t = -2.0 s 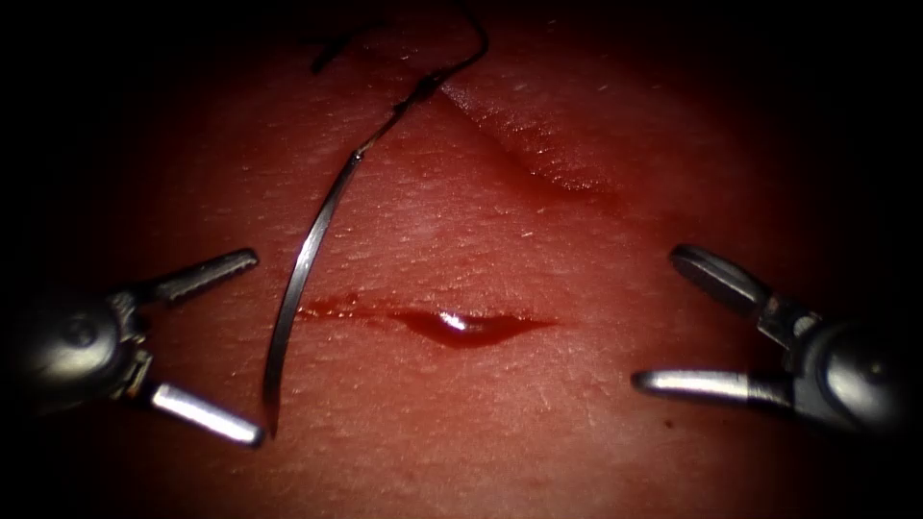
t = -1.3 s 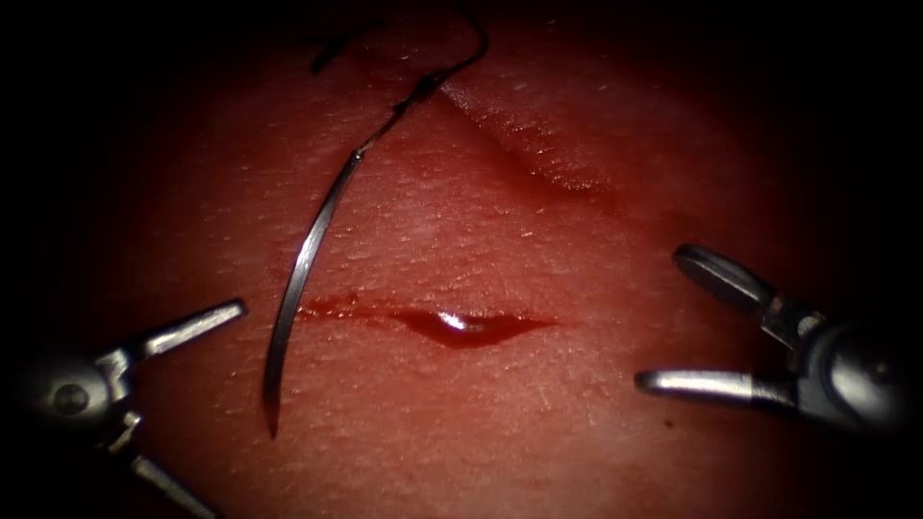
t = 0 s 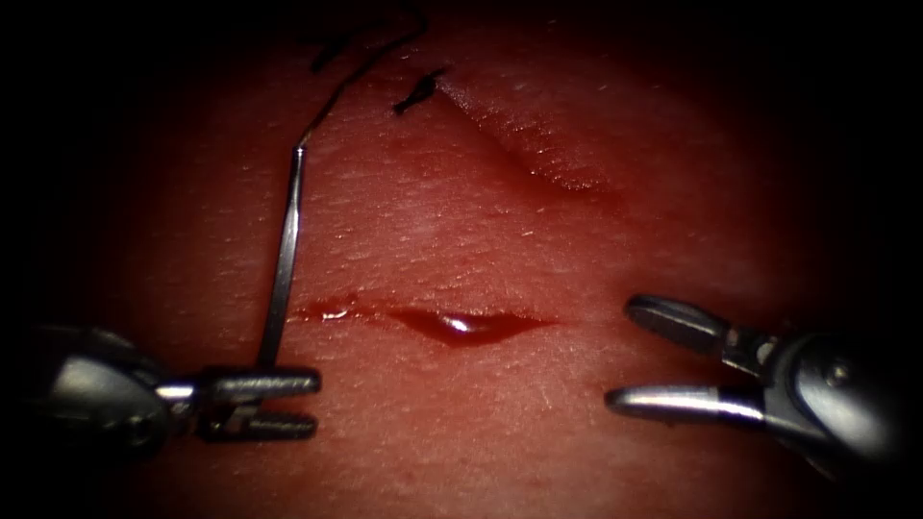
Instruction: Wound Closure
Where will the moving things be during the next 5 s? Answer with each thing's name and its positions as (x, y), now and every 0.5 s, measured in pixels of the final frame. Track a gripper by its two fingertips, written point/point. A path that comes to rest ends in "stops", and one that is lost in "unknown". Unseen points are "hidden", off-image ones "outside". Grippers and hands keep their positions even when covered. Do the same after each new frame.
curved suture needle: (284, 283) (421, 339) (485, 358) (524, 371) (547, 375) (559, 380) (511, 336) (419, 195) (374, 166) (352, 199) (339, 209)
dark suture thread: (366, 62) (503, 89) (591, 114) (642, 131) (657, 146) (679, 152) (626, 126) (446, 57) (380, 61) (397, 114) (424, 136)
left gripper: (319, 379)/(316, 425) (467, 456)/(457, 496) (524, 492)/(514, 514) (561, 517)/(551, 517) (569, 509)/(563, 517) (467, 431)/(472, 517) (323, 331)/(337, 500) (351, 314)/(369, 452) (392, 330)/(406, 456) (410, 349)/(412, 480) (402, 352)/(402, 483)
right gripper: (627, 304)/(606, 399) (626, 277)/(601, 360) (573, 275)/(542, 352) (503, 289)/(465, 364) (506, 302)/(478, 357) (518, 289)/(508, 323) (472, 201)/(462, 248) (363, 73)/(348, 121) (308, 57)/(298, 104) (287, 104)/(283, 148) (288, 121)/(286, 166)

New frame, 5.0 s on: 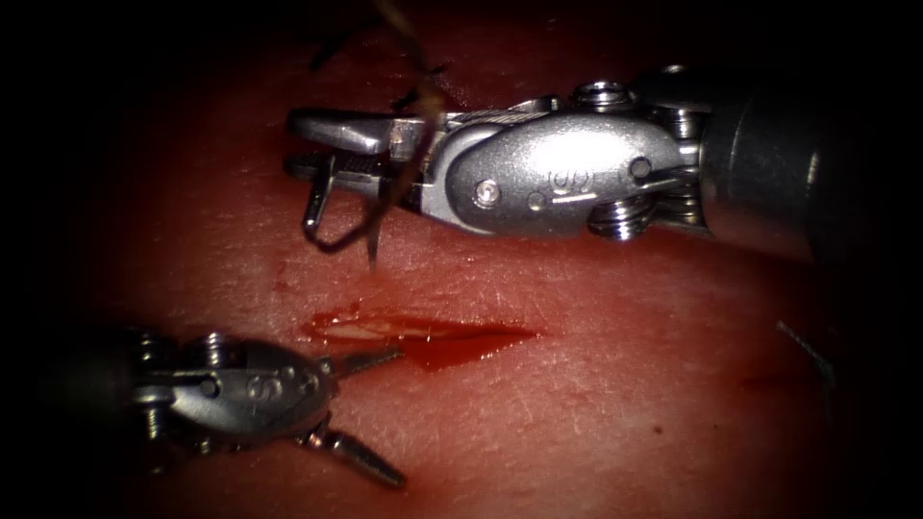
curved suture needle: (339, 209) (293, 310) (382, 332) (364, 291) (346, 251) (339, 221) (369, 185) (383, 181) (361, 216) (366, 229) (379, 223)
dark suture thread: (424, 136) (203, 388) (459, 281) (441, 235) (424, 190) (428, 159) (473, 108) (437, 67) (399, 94) (430, 101) (440, 66)
left gripper: (402, 352)/(402, 483) (309, 391)/(304, 517) (304, 401)/(294, 517) (334, 392)/(331, 517) (364, 383)/(369, 517) (376, 379)/(384, 517) (377, 380)/(384, 517) (377, 381)/(383, 517) (375, 382)/(378, 517) (362, 365)/(369, 510) (405, 352)/(417, 499)
right gripper: (288, 121)/(286, 166) (254, 258)/(255, 291) (343, 285)/(340, 319) (326, 239)/(322, 275) (308, 193)/(303, 231) (300, 154)/(293, 196) (339, 101)/(326, 141) (351, 69)/(337, 108) (306, 114)/(297, 154) (313, 130)/(306, 172) (345, 107)/(333, 141)

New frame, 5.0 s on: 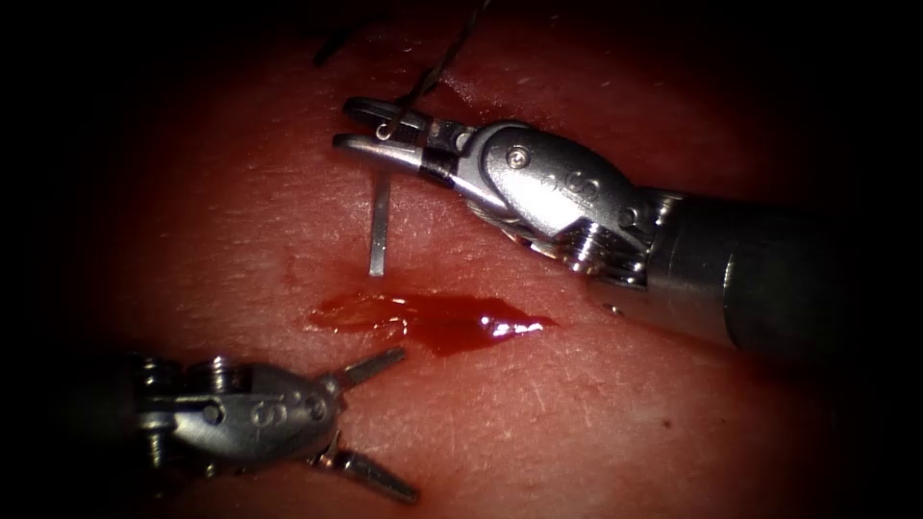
curved suture needle: (379, 223) (374, 221) (372, 211) (367, 203) (365, 199) (364, 196) (363, 193) (362, 189) (362, 208) (352, 300) (353, 317)
dark suture thread: (440, 66) (433, 63) (404, 50) (381, 37) (375, 32) (373, 29) (372, 25) (371, 20) (381, 30) (399, 80) (407, 83)
left gripper: (405, 352)/(417, 499) (399, 355)/(407, 497) (399, 360)/(397, 500) (392, 363)/(385, 500) (390, 361)/(381, 498) (389, 359)/(380, 496) (383, 356)/(374, 491) (371, 351)/(360, 483) (361, 349)/(348, 480) (340, 346)/(325, 473) (338, 342)/(315, 465)
right gripper: (345, 107)/(333, 141) (340, 104)/(330, 138) (340, 102)/(330, 133) (331, 102)/(322, 127) (328, 99)/(320, 121) (327, 95)/(319, 116) (326, 92)/(319, 111) (326, 90)/(319, 108) (329, 115)/(320, 134) (324, 206)/(317, 235) (366, 200)/(360, 245)

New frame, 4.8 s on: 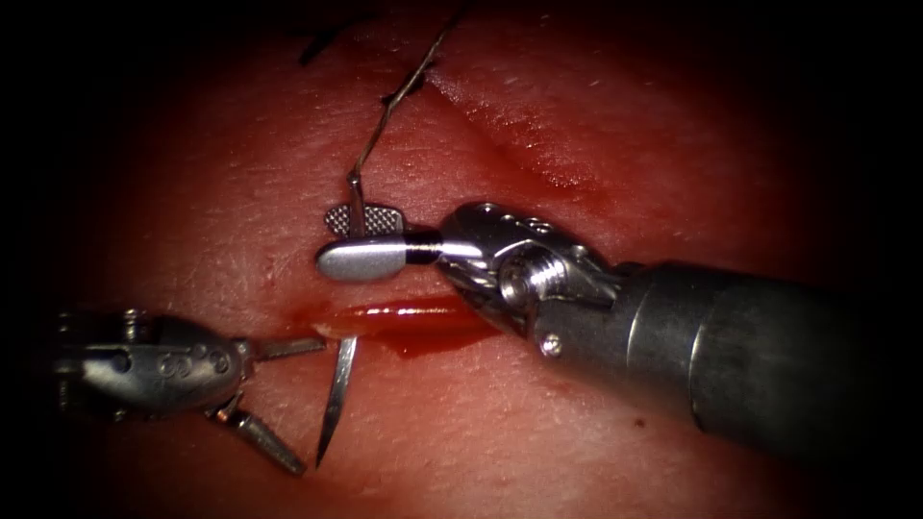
curved suture needle: (349, 320) (359, 311) (366, 304) (365, 288) (364, 323) (343, 377) (310, 417) (236, 356) hidden hidden hidden
dark suture thread: (407, 85) (407, 81) (407, 78) (409, 74) (427, 101) (436, 134) (432, 157) (443, 171) (407, 210) (392, 228) (389, 235)
left gripper: (326, 343)/(303, 470) (357, 340)/(332, 456) (388, 338)/(363, 443) (395, 347)/(386, 409) (384, 392)/(381, 436) (361, 425)/(357, 476) (333, 434)/(326, 490) (228, 340)/(227, 427) (358, 270)/(361, 336) (391, 344)/(403, 432) (387, 408)/(404, 517)
right gripper: (325, 218)/(317, 261) (427, 174)/(424, 221) (500, 145)/(499, 195) (479, 162)/(476, 204) (473, 172)/(470, 195) (470, 183)/(467, 197) (466, 195)/(464, 208) (467, 194)/(464, 208) (477, 191)/(478, 223) (474, 199)/(478, 230) (468, 208)/(473, 236)

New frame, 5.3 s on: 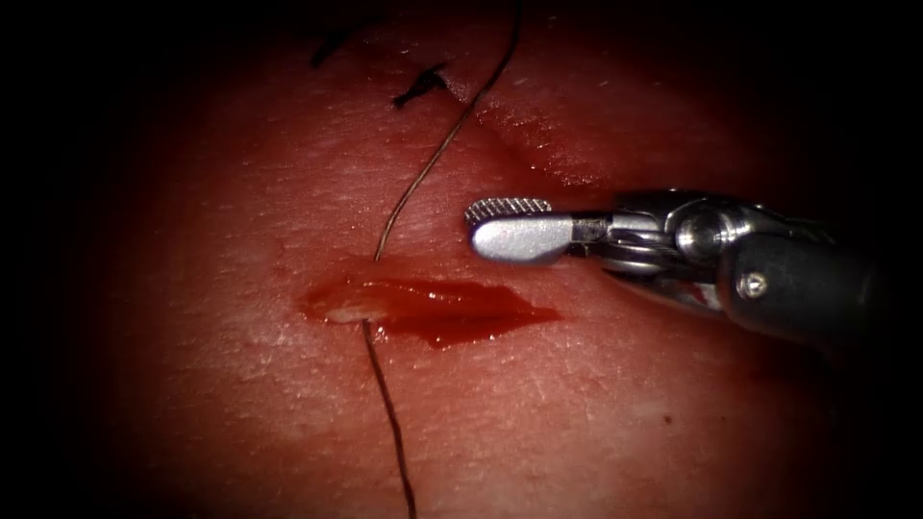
curved suture needle: hidden hidden (270, 396) (329, 375) (340, 375) (361, 374) (417, 346) (495, 297) (518, 267) (514, 272) (505, 269)
dark suture thread: (389, 235) (418, 194) (459, 151) (463, 146) (466, 146) (466, 146) (465, 149) (464, 151) (441, 158) (438, 160) (433, 158)
left gripper: outside (443, 398)/(437, 428) (368, 231)/(361, 277) (407, 190)/(402, 236) (414, 189)/(408, 234) (429, 192)/(424, 239) (380, 195)/(396, 303) (285, 195)/(338, 406) (375, 309)/(397, 511) (455, 349)/(466, 476) (475, 382)/(481, 416)
right gripper: (466, 211)/(472, 239) (457, 243)/(462, 271) (444, 293)/(447, 320) (343, 345)/(346, 356) (358, 317)/(361, 327) (320, 320)/(323, 329) (353, 303)/(360, 315) (453, 268)/(466, 286) (478, 241)/(489, 254) (472, 246)/(481, 257) (461, 247)/(472, 258)

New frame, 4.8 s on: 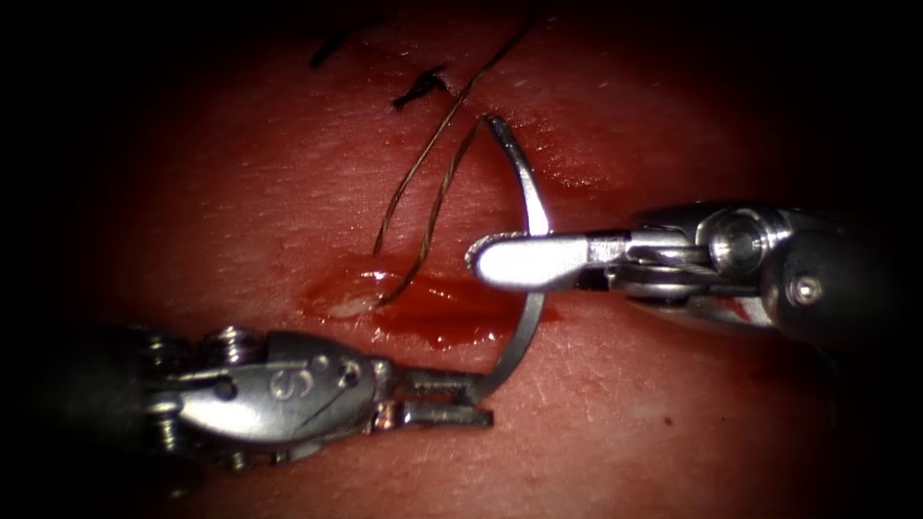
curved suture needle: (511, 274) (496, 262) (478, 274) (460, 283) (450, 285) (481, 298) (539, 340) (564, 417) (534, 412) (505, 407) (487, 404)
dark suture thread: (436, 160) (428, 156) (419, 149) (410, 145) (408, 150) (416, 167) (421, 190) (403, 216) stops
left gripper: (487, 385)/(492, 420) (457, 378)/(466, 411) (422, 371)/(435, 407) (388, 365)/(404, 403) (365, 353)/(389, 406) (357, 335)/(390, 456) (357, 383)/(319, 517) (400, 394)/(365, 517) (441, 418)/(415, 508) (482, 443)/(466, 499) (506, 457)/(496, 493)
right gripper: (467, 252)/(477, 264) (453, 239)/(463, 249) (462, 247)/(454, 268) (473, 248)/(444, 281) (478, 223)/(430, 269) (470, 222)/(444, 249) (509, 264)/(490, 299) (491, 361)/(492, 406) (470, 341)/(477, 389) (449, 321)/(462, 372) (437, 308)/(453, 362)

